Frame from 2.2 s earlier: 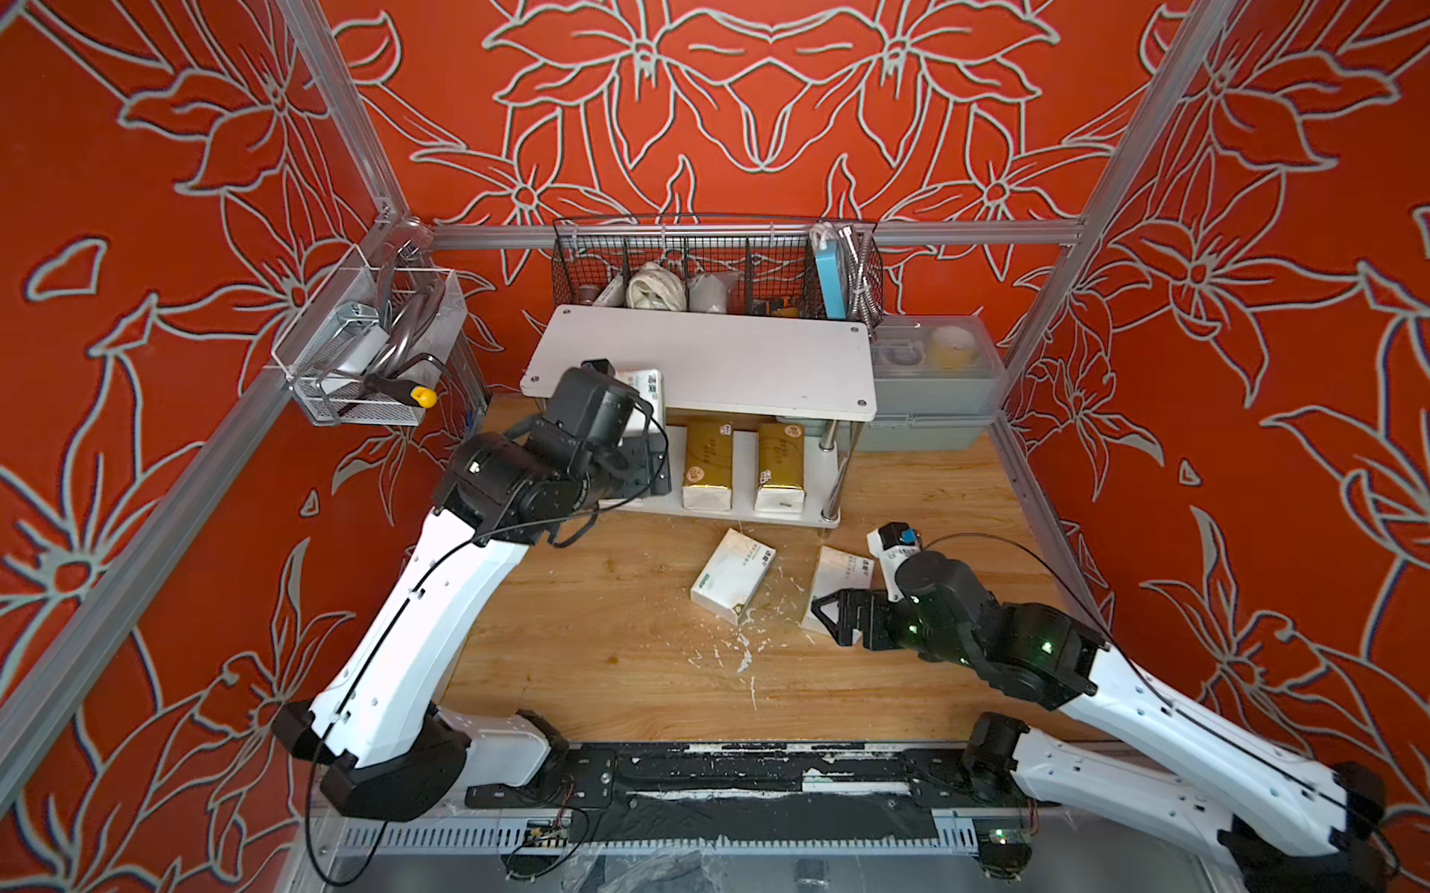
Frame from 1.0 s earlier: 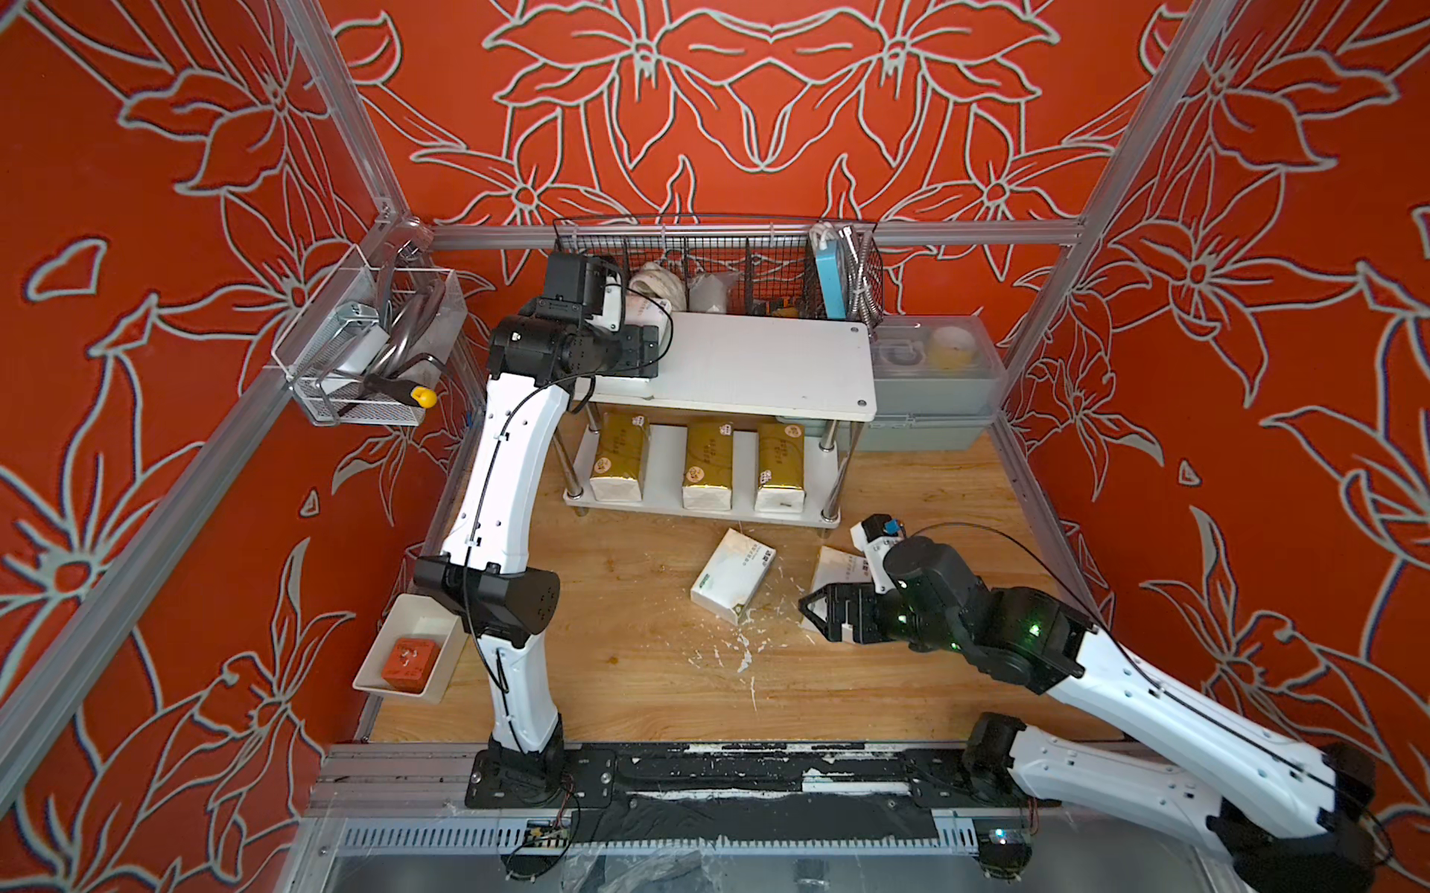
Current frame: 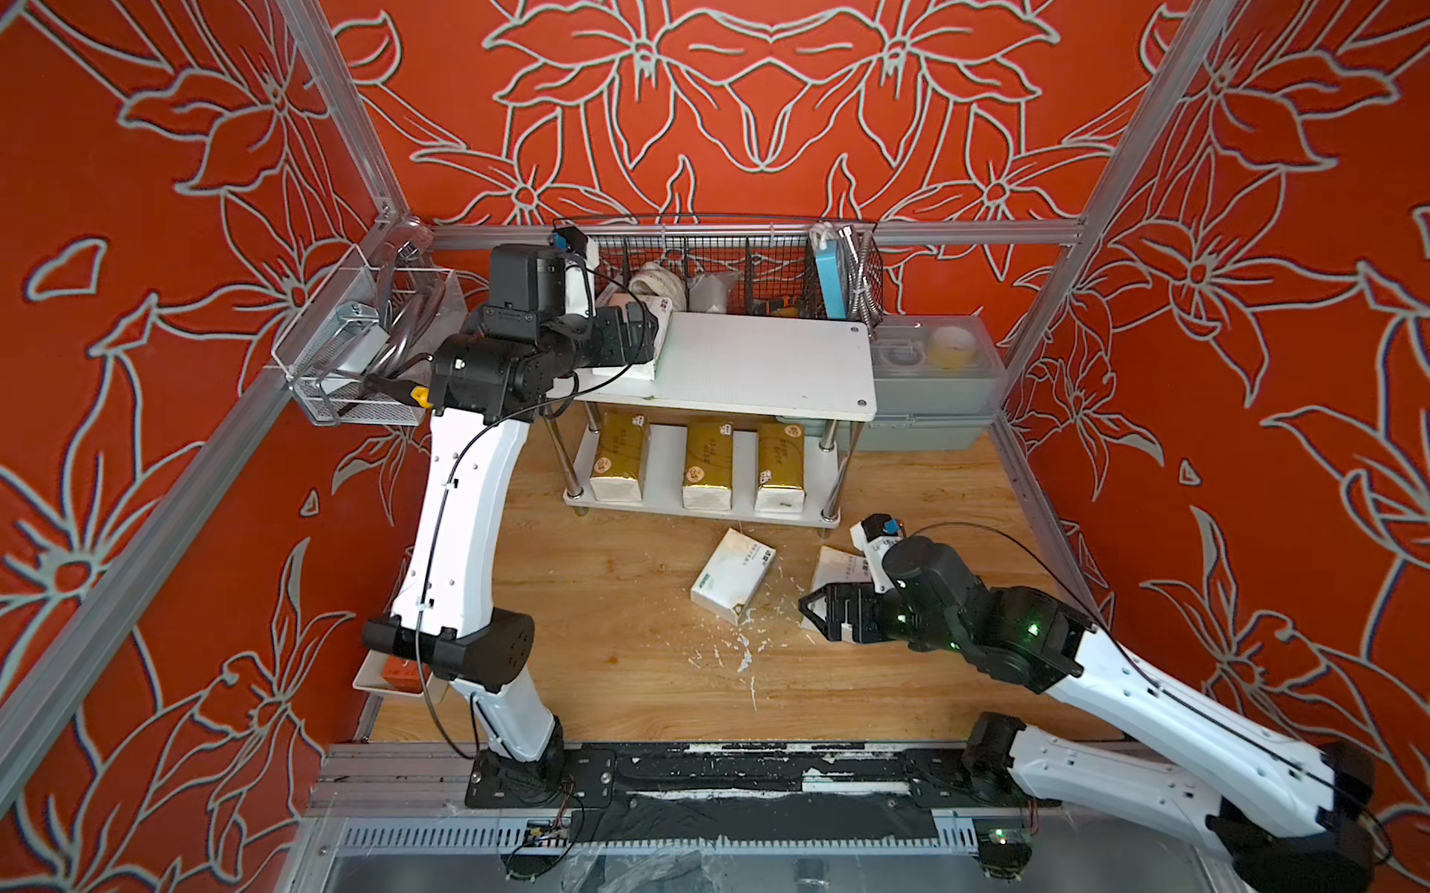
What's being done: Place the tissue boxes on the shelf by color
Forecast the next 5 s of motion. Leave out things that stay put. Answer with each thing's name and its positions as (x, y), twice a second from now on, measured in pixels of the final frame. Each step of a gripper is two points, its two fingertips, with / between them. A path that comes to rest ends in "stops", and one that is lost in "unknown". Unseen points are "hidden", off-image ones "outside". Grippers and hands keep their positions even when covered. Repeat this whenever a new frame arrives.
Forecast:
white tissue pack: (733, 574) (733, 574) (733, 574) (733, 574) (733, 574) (733, 574) (733, 574) (733, 574) (733, 574) (732, 572) (720, 546)
robot's left gripper: (592, 329)/(656, 324) (636, 423)/(698, 429) (646, 519)/(706, 529) (665, 577)/(722, 592) (695, 590)/(749, 611) (699, 587)/(750, 613) (699, 579)/(748, 606) (700, 585)/(749, 611) (708, 590)/(748, 610) (697, 591)/(740, 610) (681, 568)/(728, 584)

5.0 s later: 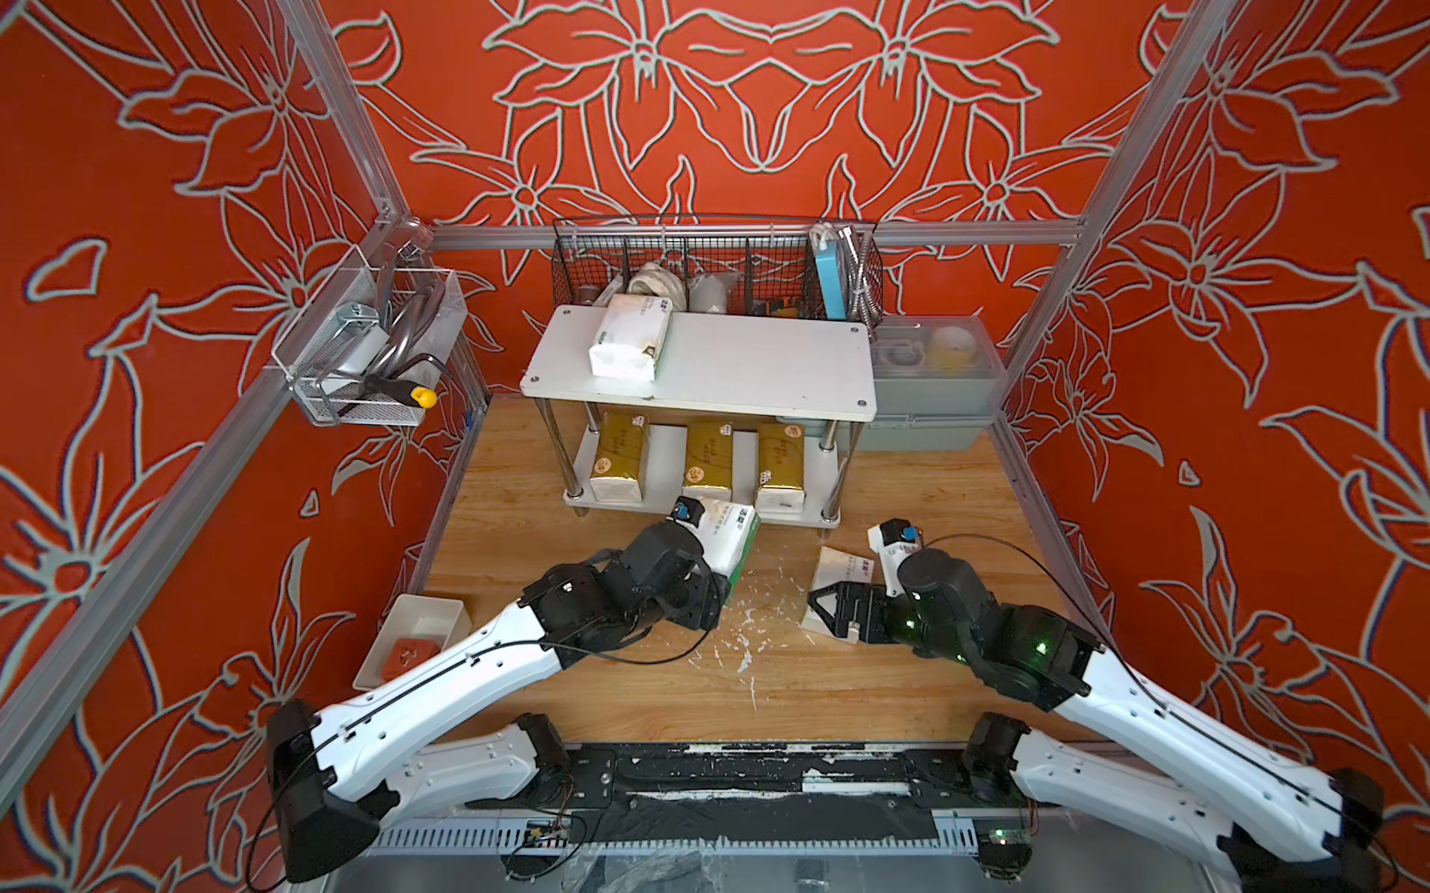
white tissue pack: (719, 551) (731, 478) (755, 364) (741, 329) (727, 337) (718, 343) stops
robot's left gripper: (680, 571)/(727, 588) (691, 507)/(744, 522) (710, 398)/(772, 412) (697, 353)/(755, 364) (680, 358)/(735, 367) (684, 356)/(739, 364) (684, 355)/(749, 364) (674, 342)/(744, 350) (639, 428)/(707, 437) (614, 545)/(675, 551) (609, 596)/(669, 597)

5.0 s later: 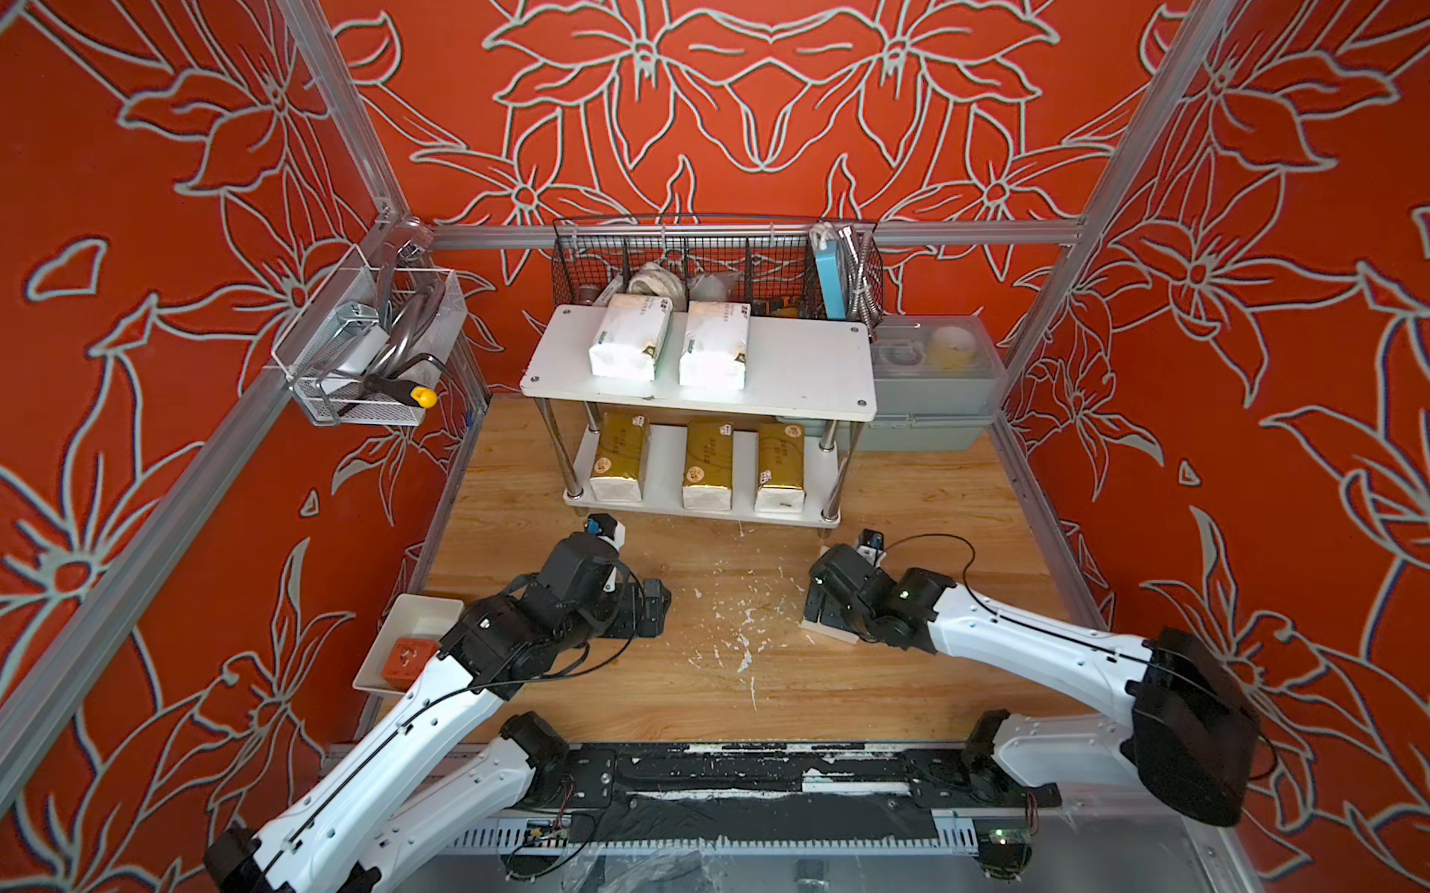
white tissue pack: (838, 594) (838, 594) (838, 594) (847, 603) (840, 612) (825, 589) (811, 538) (816, 443) (818, 367) (816, 338) (811, 338)
robot's left gripper: (609, 596)/(669, 597) (612, 605)/(671, 605) (616, 608)/(674, 608) (623, 609)/(680, 609) (637, 613)/(692, 613) (648, 609)/(702, 605) (656, 585)/(710, 581) (658, 563)/(714, 561) (653, 555)/(709, 554) stops
robot's right gripper: (813, 598)/(871, 614) (805, 605)/(861, 619) (807, 609)/(857, 622) (821, 620)/(866, 633) (819, 636)/(862, 643) (807, 616)/(848, 619) (793, 570)/(834, 568) (784, 481)/(830, 480) (792, 400)/(844, 406) (789, 362)/(843, 369) (784, 364)/(837, 369)

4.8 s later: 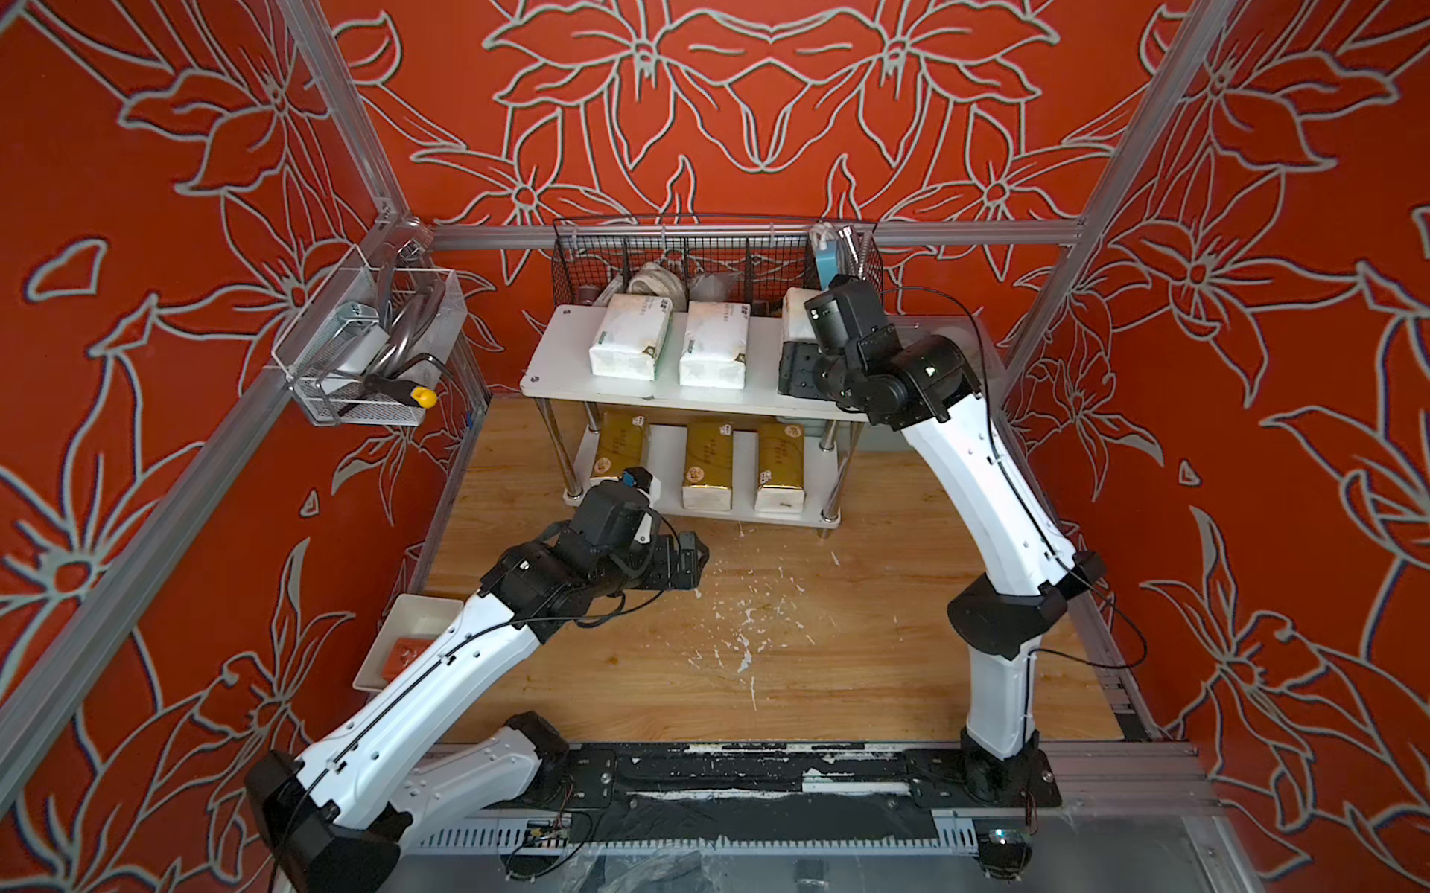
robot's left gripper: (649, 554)/(706, 553) (647, 554)/(705, 554) (644, 553)/(701, 552) (640, 549)/(698, 549) (632, 528)/(693, 528) (569, 486)/(639, 487) (528, 486)/(599, 482) (513, 513)/(576, 503) (550, 543)/(604, 541) (557, 533)/(609, 531) (557, 530)/(608, 528)
robot's right gripper: (785, 365)/(838, 371) (778, 360)/(834, 367) (777, 357)/(835, 365) (772, 353)/(834, 365) (820, 323)/(884, 340) (940, 421)/(1017, 431) (976, 497)/(1048, 519) (982, 518)/(1046, 543) (952, 523)/(1012, 539) (931, 515)/(991, 523) (911, 525)/(969, 525)

